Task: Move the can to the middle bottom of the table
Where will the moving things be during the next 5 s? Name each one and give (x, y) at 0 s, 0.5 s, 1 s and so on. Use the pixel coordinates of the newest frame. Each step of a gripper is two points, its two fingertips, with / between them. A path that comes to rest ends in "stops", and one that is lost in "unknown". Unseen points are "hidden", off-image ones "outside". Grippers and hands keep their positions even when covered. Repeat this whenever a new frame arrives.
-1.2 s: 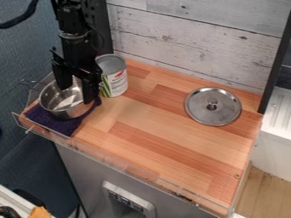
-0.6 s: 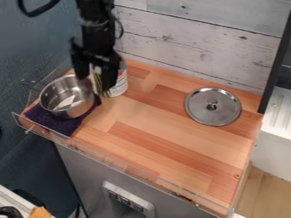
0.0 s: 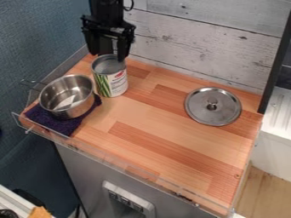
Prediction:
green bean can: (110, 76) (109, 76) (109, 76) (108, 77) (108, 77) (108, 78) (108, 78) (110, 80) (116, 101) (120, 130) (121, 137)
black robot gripper: (94, 55)/(121, 61) (88, 50)/(116, 52) (86, 53)/(114, 55) (84, 57)/(112, 58) (82, 60)/(110, 61) (87, 61)/(115, 62) (91, 61)/(120, 62) (95, 65)/(126, 66) (99, 87)/(133, 89) (106, 114)/(141, 119) (110, 119)/(144, 127)

